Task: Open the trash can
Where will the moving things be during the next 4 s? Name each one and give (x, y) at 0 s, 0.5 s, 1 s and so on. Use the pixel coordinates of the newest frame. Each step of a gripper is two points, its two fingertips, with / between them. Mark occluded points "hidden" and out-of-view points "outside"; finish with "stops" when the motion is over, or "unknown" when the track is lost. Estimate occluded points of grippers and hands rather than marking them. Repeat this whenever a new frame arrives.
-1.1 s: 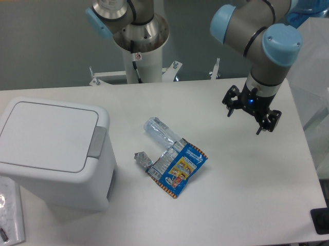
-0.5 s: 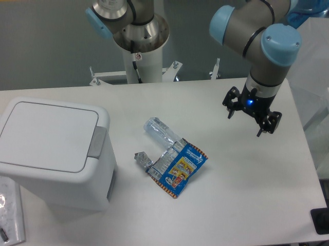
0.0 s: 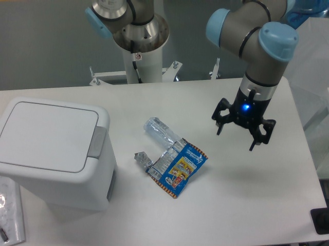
white trash can lid: (48, 136) (48, 136) (48, 136) (48, 136) (48, 136) (48, 136) (48, 136) (28, 124) (10, 117)
gripper: (242, 154)/(212, 139) (227, 168)/(193, 156) (185, 179)/(146, 165) (169, 172)/(129, 158) (145, 174)/(106, 160) (133, 172)/(96, 157) (131, 169)/(94, 155) stops

